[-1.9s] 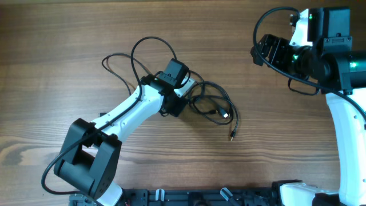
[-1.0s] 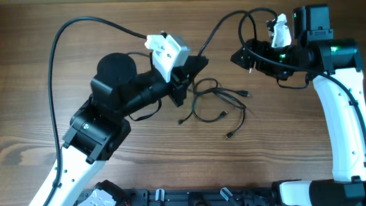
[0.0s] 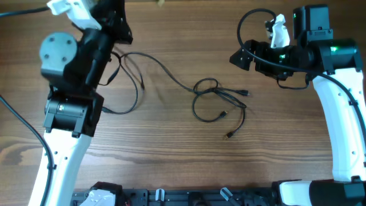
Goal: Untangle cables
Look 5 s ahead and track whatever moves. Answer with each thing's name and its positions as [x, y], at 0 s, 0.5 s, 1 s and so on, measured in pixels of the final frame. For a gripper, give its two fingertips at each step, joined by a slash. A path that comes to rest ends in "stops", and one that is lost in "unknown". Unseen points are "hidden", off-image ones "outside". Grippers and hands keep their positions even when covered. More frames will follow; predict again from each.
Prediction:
medium black cable: [129, 40] [117, 31] [57, 38] [65, 59] [65, 64] [63, 66] [59, 65] [54, 64] [48, 68] [42, 71] [38, 73]
robot's left gripper: outside outside [8, 18]/[11, 16] [23, 62]/[47, 50] outside/[20, 74] [67, 79]/[89, 69] [79, 61]/[101, 56] [84, 59]/[101, 56] [91, 58]/[98, 57] [65, 37]/[65, 37] [45, 50]/[69, 38]
robot's right gripper: [231, 60]/[255, 67] [229, 71]/[253, 80] [227, 83]/[250, 92] [227, 83]/[249, 92] [227, 85]/[250, 94] [226, 86]/[249, 95] [225, 86]/[247, 96] [218, 88]/[240, 96] stops

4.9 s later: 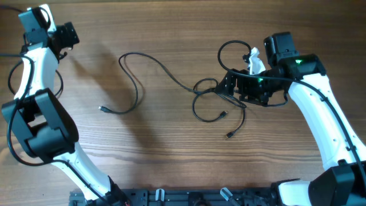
medium black cable: [38, 74] [40, 70] [42, 65] [42, 64] [41, 56] [42, 47] [45, 41] [47, 37] stops
robot's left gripper: [45, 40]/[72, 32] [23, 93]/[37, 70] [7, 104]/[21, 78] [29, 110]/[37, 96] [29, 94]/[29, 94] [11, 39]/[25, 19] [31, 73]/[47, 53] [30, 74]/[42, 58] [38, 75]/[46, 63] [9, 54]/[17, 43] outside/[15, 39]

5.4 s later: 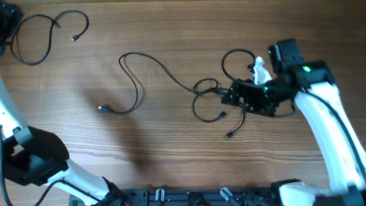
long black cable: [167, 82] [167, 82] [167, 82] [167, 82] [167, 82] [167, 82] [167, 83] [172, 82] [193, 78] [208, 81] [223, 84]
thin black USB cable: [220, 110] [220, 110] [220, 110] [220, 110] [220, 110] [220, 110] [220, 110] [218, 111] [212, 114] [212, 115] [213, 117]
robot's left gripper: [5, 34]/[20, 8] [112, 31]/[136, 15] [150, 61]/[178, 55] [158, 86]/[185, 82] [143, 83]/[167, 71] [157, 81]/[175, 65] [164, 89]/[178, 76] [176, 75]/[177, 75] [206, 59]/[206, 59] [221, 58]/[221, 58] [225, 60]/[226, 60]
robot's right gripper: [223, 101]/[245, 109] [248, 142]/[275, 142] [250, 141]/[277, 142] [249, 131]/[276, 132] [243, 120]/[271, 126] [240, 117]/[268, 124] [240, 118]/[268, 124] [240, 118]/[268, 125] [240, 116]/[268, 123] [239, 113]/[267, 118] [242, 111]/[271, 114]

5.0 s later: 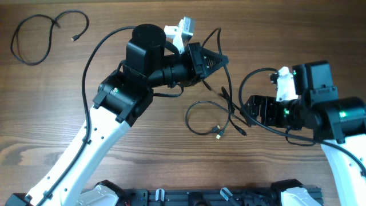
long black cable: [223, 84] [214, 79] [204, 77] [201, 79] [198, 77] [195, 75] [195, 74] [191, 76] [176, 85] [152, 96] [166, 84]
thin black USB cable: [213, 117] [207, 115] [200, 114] [198, 117] [198, 118] [197, 118] [195, 118] [203, 110] [218, 97] [249, 96] [265, 98]
robot's left gripper: [225, 60]/[226, 60] [211, 51]/[211, 51] [201, 54]/[201, 53] [198, 53]/[198, 53] [192, 50]/[192, 50] [188, 49]/[188, 49] [188, 49]/[188, 49] [182, 46]/[182, 46] [155, 73]/[155, 73] [122, 87]/[122, 87] [150, 77]/[150, 77]
robot's right gripper: [242, 111]/[271, 114] [229, 117]/[253, 115] [223, 96]/[246, 91] [218, 92]/[238, 84] [215, 111]/[228, 97] [215, 109]/[225, 96] [212, 103]/[221, 91] [215, 98]/[215, 98] [246, 87]/[246, 87] [265, 72]/[265, 72] [284, 76]/[284, 76]

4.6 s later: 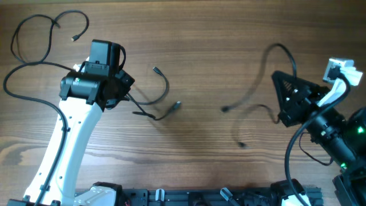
long black cable: [148, 96] [170, 81] [203, 77] [185, 98] [178, 105] stops
thin black USB cable: [263, 96] [265, 98] [266, 103] [262, 109] [239, 112] [223, 114] [206, 115] [203, 116] [200, 110] [186, 92] [158, 77]
robot's left gripper: [121, 87]/[121, 87] [167, 75]/[168, 75] [207, 69]/[208, 69] [201, 83]/[215, 76] [192, 75]/[206, 55] [196, 81]/[203, 55] [199, 79]/[203, 59] [201, 78]/[204, 63] [203, 74]/[204, 69] [204, 63]/[204, 63] [147, 30]/[147, 30]
robot's right gripper: [274, 73]/[274, 73] [283, 78]/[284, 78] [282, 83]/[282, 83] [279, 89]/[279, 89] [245, 90]/[245, 90] [221, 92]/[221, 92] [199, 95]/[199, 95] [200, 95]/[200, 95] [197, 99]/[197, 99] [192, 108]/[210, 98] [236, 114]/[263, 109]

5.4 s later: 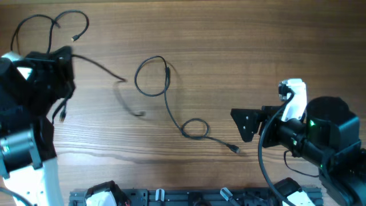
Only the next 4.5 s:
thin black USB cable: [94, 86] [54, 102] [34, 104] [30, 98] [36, 92] [37, 93] [37, 93] [33, 97] [28, 102] [24, 107]
robot's left gripper: [67, 50]/[67, 50] [13, 75]/[13, 75] outside [16, 69]/[16, 67] [40, 88]/[40, 76] [12, 118]/[16, 91] [19, 116]/[27, 94] [25, 107]/[25, 106] [17, 107]/[17, 107] [12, 104]/[12, 104]
robot's right gripper: [233, 111]/[261, 109] [218, 104]/[246, 104] [214, 101]/[243, 102] [213, 99]/[242, 100] [213, 101]/[241, 101] [213, 102]/[241, 101] [213, 101]/[241, 101] [210, 101]/[239, 102] stops

